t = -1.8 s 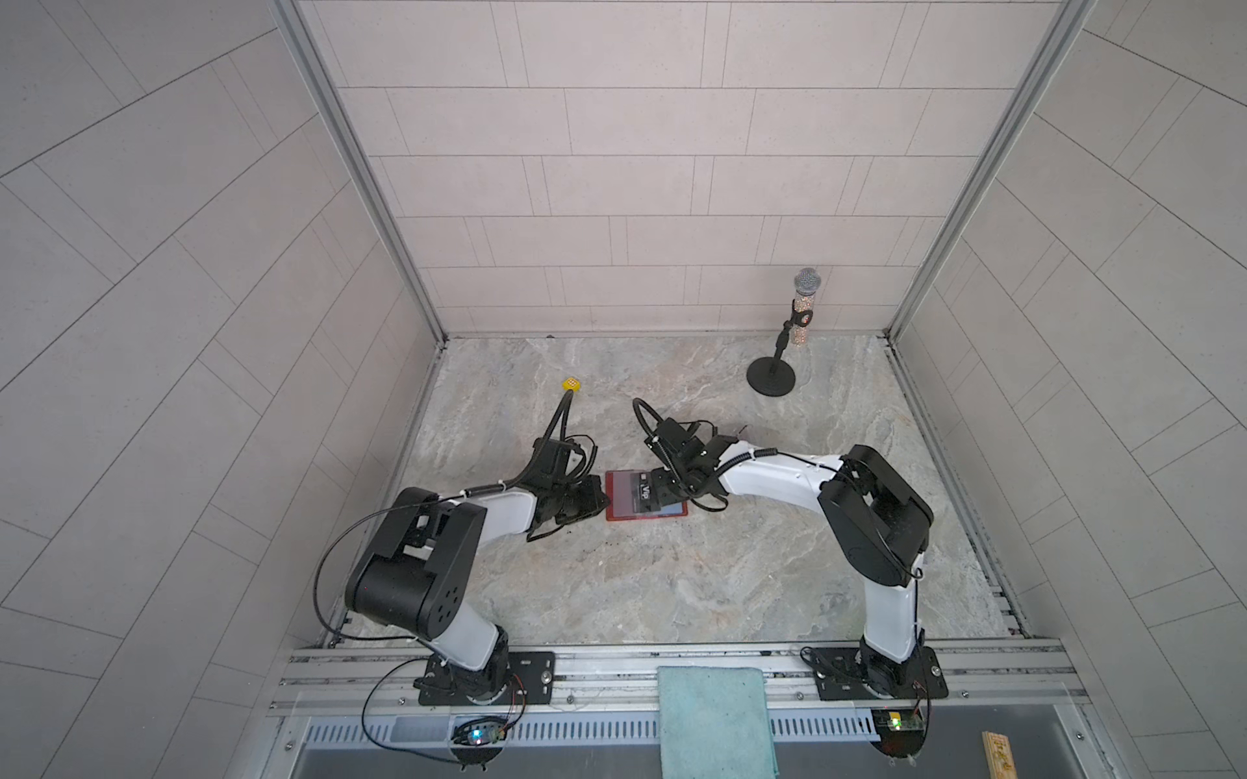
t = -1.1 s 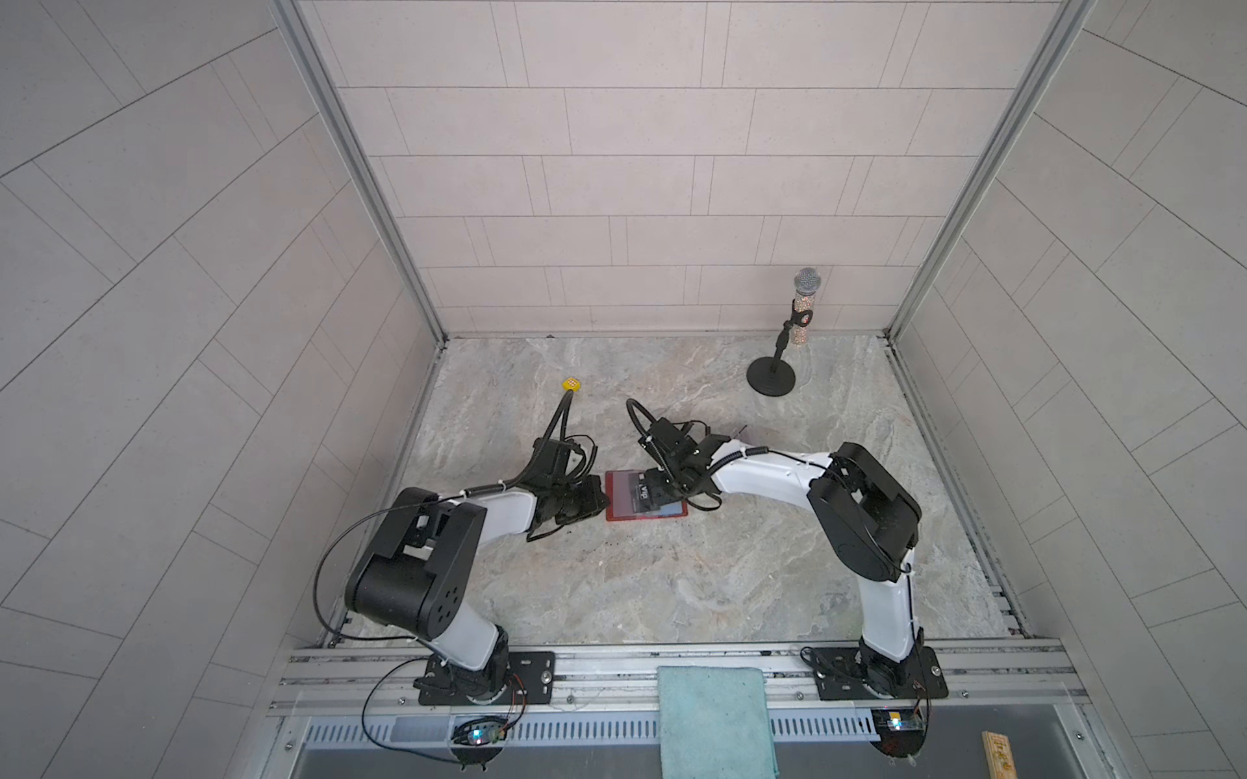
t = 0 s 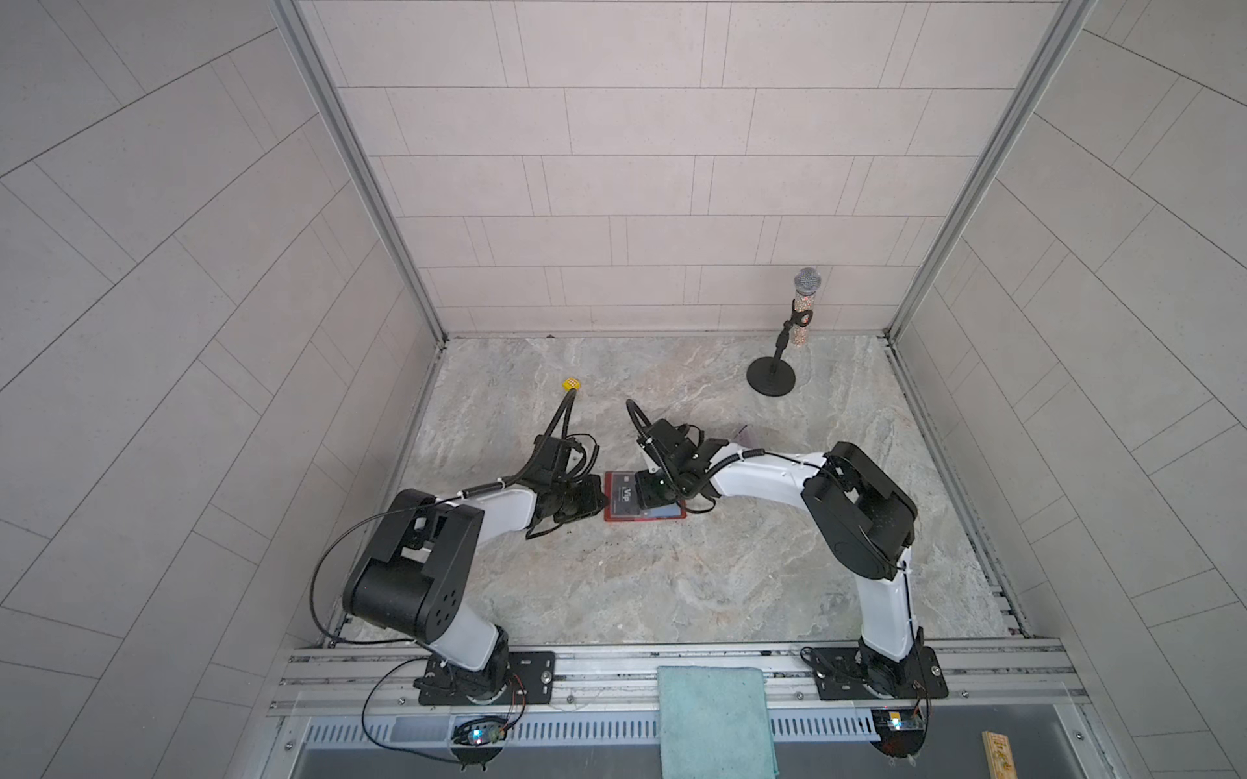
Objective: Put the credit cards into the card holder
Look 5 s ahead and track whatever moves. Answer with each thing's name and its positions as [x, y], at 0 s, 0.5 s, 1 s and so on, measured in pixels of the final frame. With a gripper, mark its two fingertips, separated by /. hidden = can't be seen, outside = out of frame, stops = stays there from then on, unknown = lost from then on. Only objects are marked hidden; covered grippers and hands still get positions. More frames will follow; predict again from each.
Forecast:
left gripper: [608, 501]/[604, 506] [604, 496]/[600, 504] [611, 490]/[605, 500] [646, 488]/[633, 506] stops
right gripper: [637, 499]/[643, 506] [654, 499]/[660, 506] [661, 501]/[667, 507] [662, 502]/[668, 508] [663, 502]/[669, 508] [667, 502]/[673, 508] stops

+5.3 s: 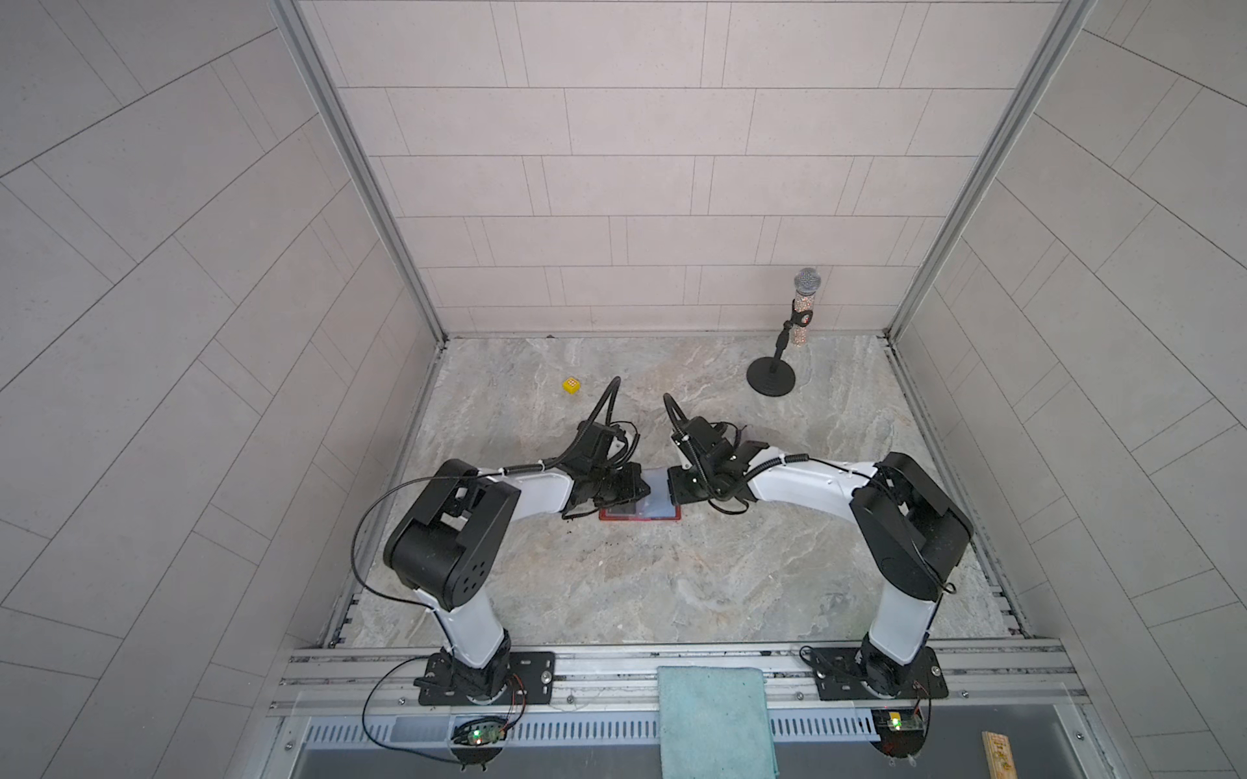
left gripper: [651, 489]/[639, 499] [651, 489]/[639, 499] [642, 492]/[632, 503] [634, 494]/[625, 507] [632, 491]/[624, 505] [654, 462]/[646, 477] [705, 445]/[697, 457] [727, 442]/[717, 451] stops
right gripper: [672, 499]/[678, 504] [662, 499]/[668, 504] [655, 494]/[663, 503] [649, 490]/[659, 502] [657, 480]/[668, 495] [725, 447]/[735, 465] [748, 440]/[759, 455] stops

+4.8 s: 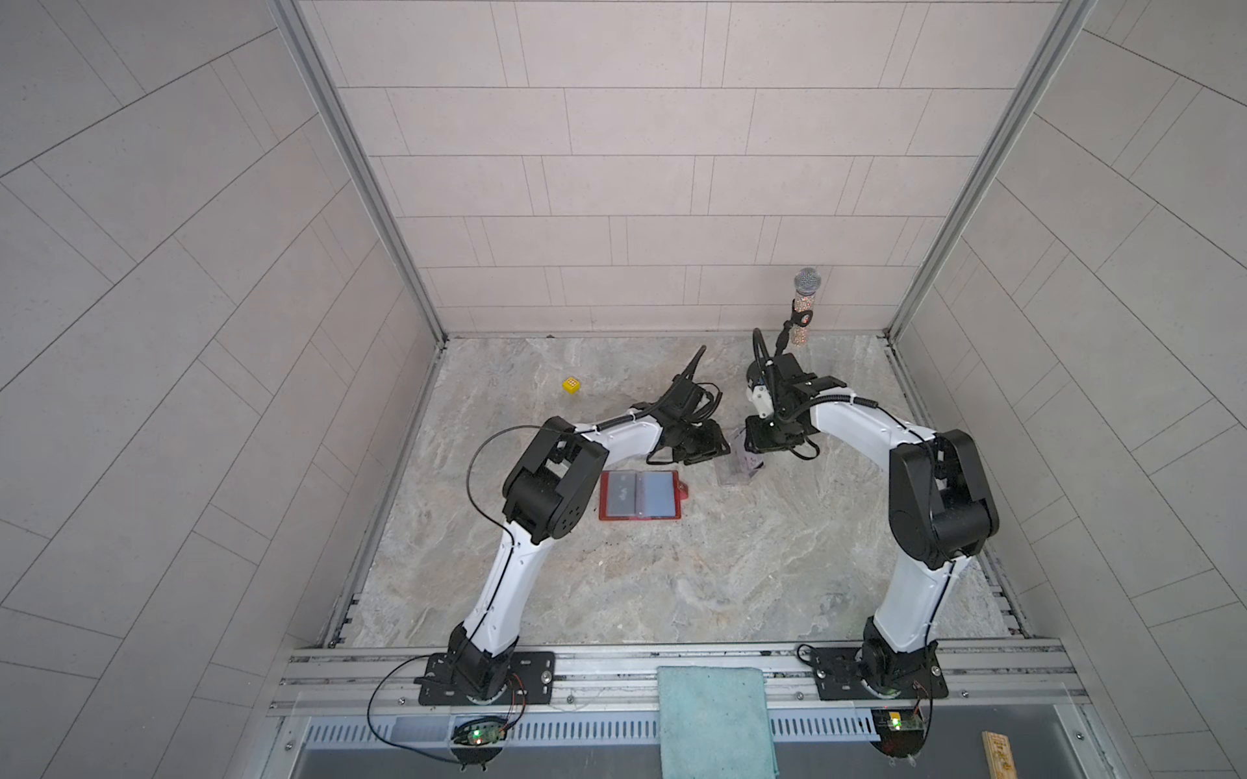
pale pink credit card: [746, 452] [746, 452] [748, 452] [750, 452] [751, 451] [752, 450] [754, 446] [736, 451] [707, 464] [678, 478] [657, 489]
left gripper: [731, 450]/[721, 456] [731, 450]/[721, 456] [731, 450]/[721, 456] [731, 450]/[721, 456] [731, 450]/[721, 456] [731, 450]/[721, 456] [738, 434]/[729, 442] [697, 440]/[688, 452] [643, 473]/[635, 486] [622, 493]/[614, 506] [614, 493]/[606, 504]
right gripper: [744, 446]/[754, 454] [746, 446]/[754, 452] [746, 446]/[754, 452] [748, 446]/[754, 450] [748, 445]/[754, 449] [748, 444]/[754, 448] [756, 434]/[760, 440] [736, 441]/[740, 447] [707, 460]/[711, 466] [678, 477]/[681, 482] [657, 485]/[661, 491]

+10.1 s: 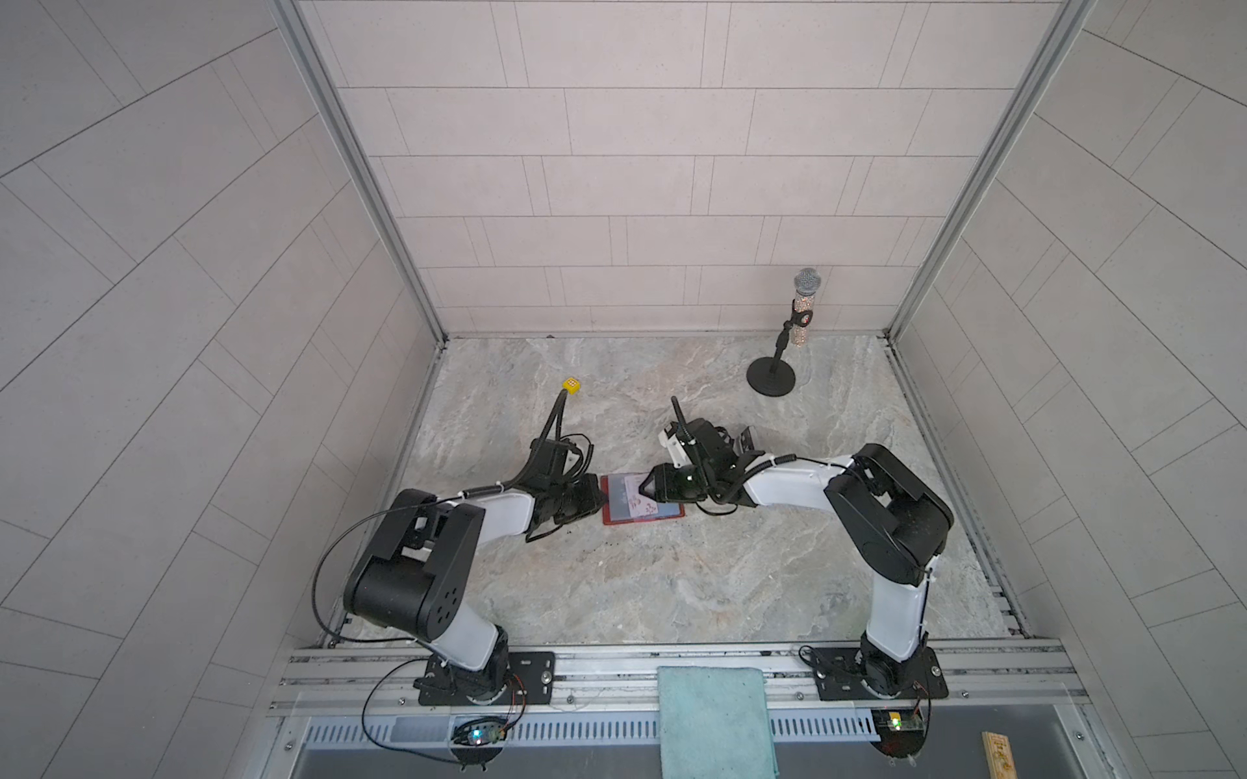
left gripper: [606, 501]/[600, 508] [606, 501]/[600, 508] [606, 501]/[600, 508] [606, 501]/[600, 508] [606, 501]/[600, 508] [606, 501]/[600, 508] [607, 493]/[600, 504] [618, 489]/[608, 501] [634, 490]/[622, 502] [650, 491]/[636, 502] [656, 492]/[641, 502]
right gripper: [639, 487]/[653, 501] [651, 493]/[661, 505] [658, 501]/[664, 509] [654, 504]/[660, 512] [649, 504]/[655, 512] [642, 506]/[647, 513] [647, 492]/[657, 504] [656, 486]/[666, 499] [661, 492]/[670, 503] [666, 498]/[673, 507] [672, 501]/[678, 508]

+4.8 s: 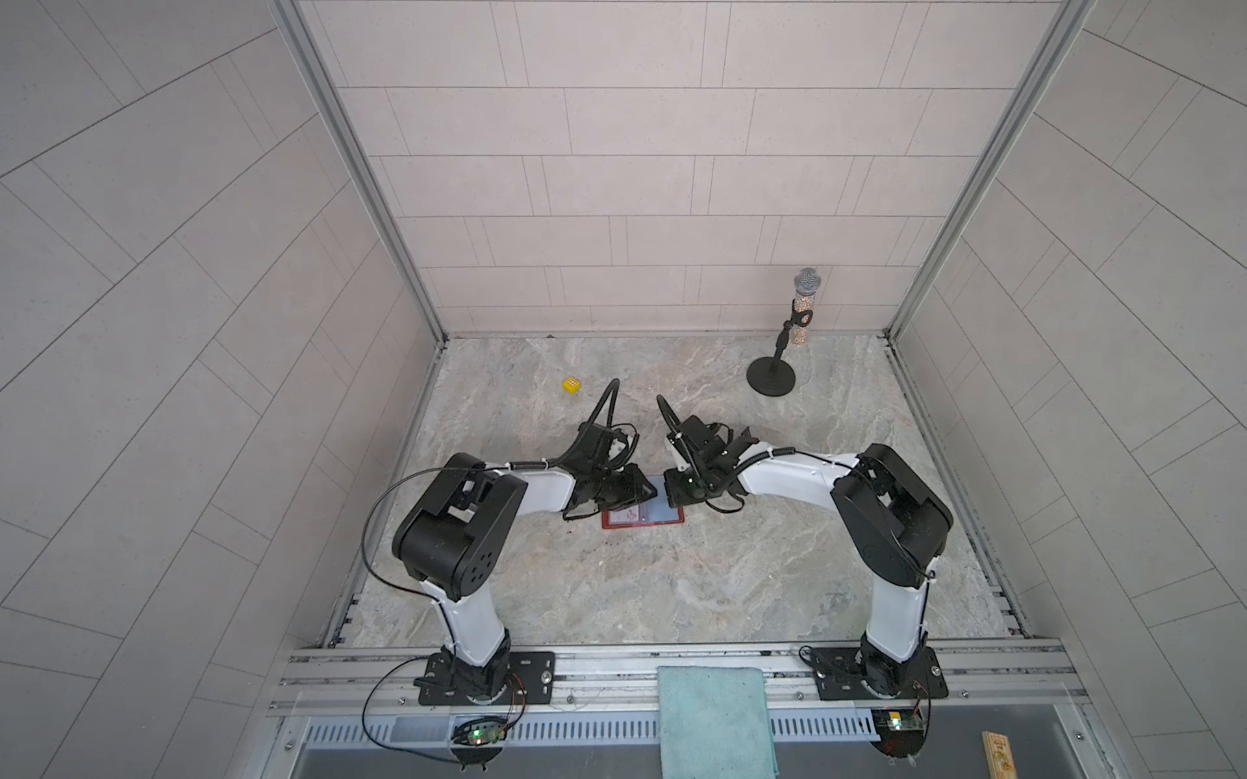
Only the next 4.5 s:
left gripper: [657, 491]/[641, 502] [655, 493]/[641, 502] [653, 489]/[639, 499] [653, 489]/[639, 499] [653, 487]/[639, 498] [653, 485]/[639, 497] [635, 478]/[625, 493] [624, 474]/[616, 491] [655, 460]/[646, 474] [701, 451]/[691, 462]
right gripper: [668, 501]/[674, 508] [678, 501]/[684, 506] [680, 501]/[686, 506] [680, 499]/[686, 504] [670, 497]/[679, 504] [660, 495]/[672, 504] [640, 499]/[653, 508] [636, 493]/[649, 502] [676, 458]/[689, 472] [729, 444]/[740, 457]

